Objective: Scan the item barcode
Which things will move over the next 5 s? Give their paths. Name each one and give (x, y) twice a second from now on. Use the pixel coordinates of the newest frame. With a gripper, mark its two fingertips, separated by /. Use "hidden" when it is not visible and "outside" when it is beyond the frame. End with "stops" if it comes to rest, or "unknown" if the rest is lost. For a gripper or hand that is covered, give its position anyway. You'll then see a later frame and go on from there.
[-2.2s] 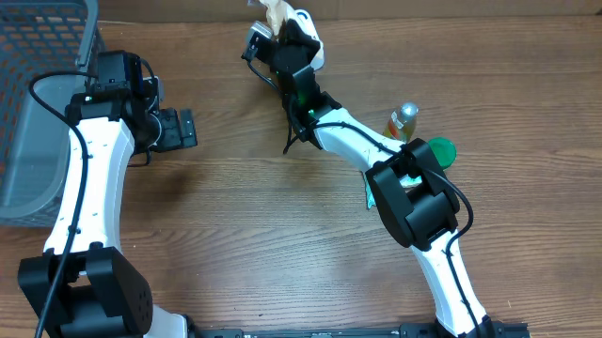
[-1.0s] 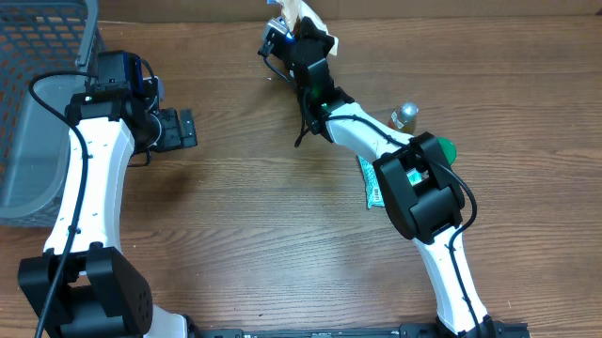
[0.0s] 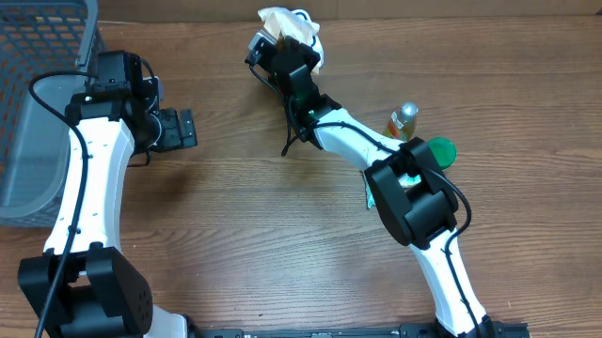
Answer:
beige and brown snack pouch: (291, 38) (282, 60) (285, 99) (290, 144) (294, 179) stops
robot's left gripper: (146, 145)/(192, 135) (146, 145)/(192, 135) (146, 145)/(192, 135) (146, 145)/(192, 135) (146, 145)/(192, 135) (146, 145)/(192, 135) (146, 145)/(192, 135) (145, 139)/(192, 130) (119, 133)/(175, 123) (124, 184)/(182, 174) (149, 167)/(200, 163)
robot's right gripper: (300, 43)/(300, 43) (302, 67)/(302, 67) (305, 149)/(305, 148) (311, 160)/(329, 149) (307, 156)/(344, 137) stops

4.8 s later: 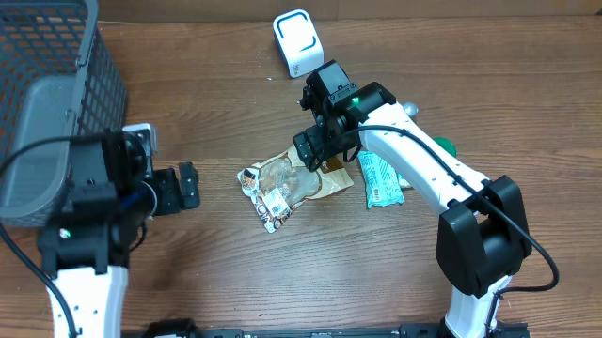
robot's left gripper: (142, 183)/(194, 175) (150, 141)/(204, 146) (150, 159)/(207, 171) (154, 177)/(211, 189) (166, 186)/(217, 195) (172, 194)/(221, 202) (157, 196)/(208, 198) stops
robot's right gripper: (307, 155)/(344, 137) (307, 155)/(344, 137) (307, 155)/(344, 137) (307, 155)/(344, 137) (307, 155)/(344, 137) (307, 155)/(344, 137) (307, 155)/(344, 137) (307, 155)/(344, 137) (307, 155)/(344, 137) (308, 155)/(344, 137) (322, 132)/(363, 115)

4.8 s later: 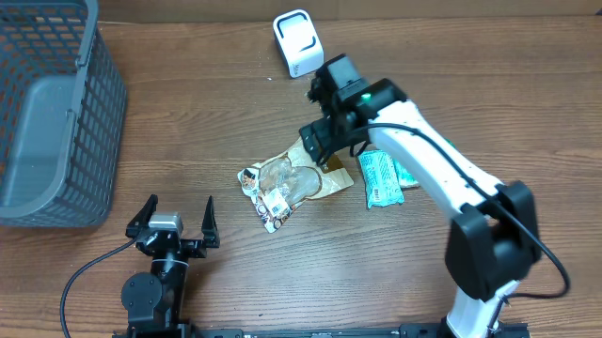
robot's right gripper: (313, 147)/(351, 130) (328, 121)/(371, 103) (340, 111)/(389, 90) (412, 138)/(475, 122) (455, 226)/(529, 212) (441, 267)/(505, 255) (431, 244)/(492, 232) (432, 208)/(501, 189) (411, 194)/(469, 176) (403, 193)/(454, 179) (407, 195)/(455, 186)

